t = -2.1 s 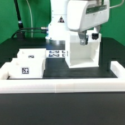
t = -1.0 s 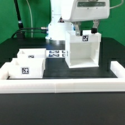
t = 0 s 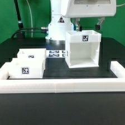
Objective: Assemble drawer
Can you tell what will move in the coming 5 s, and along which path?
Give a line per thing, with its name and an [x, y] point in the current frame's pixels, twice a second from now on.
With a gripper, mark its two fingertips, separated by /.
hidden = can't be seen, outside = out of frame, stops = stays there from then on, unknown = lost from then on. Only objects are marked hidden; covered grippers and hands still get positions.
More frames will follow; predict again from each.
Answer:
white drawer housing: [83, 49] [83, 49] [83, 49] [83, 49] [85, 49] [83, 51] [82, 56] [83, 57] [85, 56] [92, 54] [95, 54]
gripper: [81, 31]/[96, 30] [86, 31]/[103, 30] [91, 38]/[107, 37] [95, 38]/[102, 37] [98, 37]/[99, 37] [96, 38]/[97, 38] [97, 44]/[98, 44] [99, 45]/[100, 45] [103, 45]/[104, 45] [106, 44]/[107, 44] [102, 44]/[102, 44]

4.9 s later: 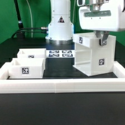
white drawer housing: [95, 54] [98, 55] [101, 57] [105, 59] [106, 60] stops
gripper: [102, 44]/[102, 44] [101, 44]/[102, 44] [103, 47]/[104, 47] [108, 51]/[109, 51] [110, 52]/[110, 53] [109, 51]/[113, 53] [107, 50]/[116, 54] [101, 35]/[113, 34] [95, 33]/[111, 31] [74, 35]/[96, 31] [67, 36]/[90, 32]

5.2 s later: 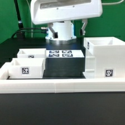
white drawer with knob: [27, 68] [27, 68] [27, 68] [27, 68] [27, 68] [27, 68] [27, 68] [27, 68] [26, 68] [27, 67] [30, 64]
gripper: [59, 37]/[80, 35] [43, 43]/[64, 42] [39, 47]/[60, 45] [38, 53]/[57, 52] [35, 56]/[54, 55] [33, 62]/[52, 61] [33, 67]/[52, 67] [33, 69]/[51, 69] [41, 69]/[43, 69] [42, 69]/[43, 69] [45, 64]/[46, 64]

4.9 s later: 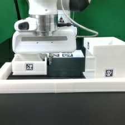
white drawer with knob: [30, 64] [31, 63] [39, 64] [44, 65] [49, 67] [51, 68] [57, 69] [61, 69] [63, 70] [66, 70] [69, 71]
gripper: [44, 66]/[45, 66] [45, 64]/[46, 64] [48, 62]/[49, 62] [47, 62]/[48, 62] [49, 63]/[49, 62] [49, 64]/[49, 63] [53, 66]/[54, 65] [57, 66]/[57, 66] [60, 67]/[60, 67] [63, 68]/[63, 67] [68, 68]/[68, 68]

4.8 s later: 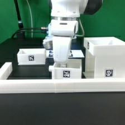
white drawer with knob: [67, 71] [74, 71] [78, 71] [79, 71] [82, 71] [82, 72] [82, 72] stops
gripper: [64, 68]/[64, 68] [70, 68]/[70, 68] [71, 68]/[71, 68] [71, 68]/[70, 68] [74, 68]/[73, 68] [73, 69]/[73, 68] [74, 69]/[74, 69] [73, 69]/[73, 66] [70, 60]/[69, 55] [53, 60]/[53, 55] [43, 69]/[43, 62]

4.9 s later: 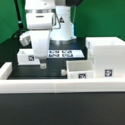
white drawer with knob: [81, 73] [84, 72] [95, 72] [101, 72] stops
gripper: [43, 67]/[44, 61] [54, 72]/[54, 64] [70, 74]/[70, 66] [79, 73]/[79, 65] [68, 68]/[70, 60] [52, 56]/[56, 50] [42, 51]/[48, 45] [33, 47]/[46, 43] [33, 46]/[49, 44] [33, 47]/[50, 45] [37, 53]/[53, 51]

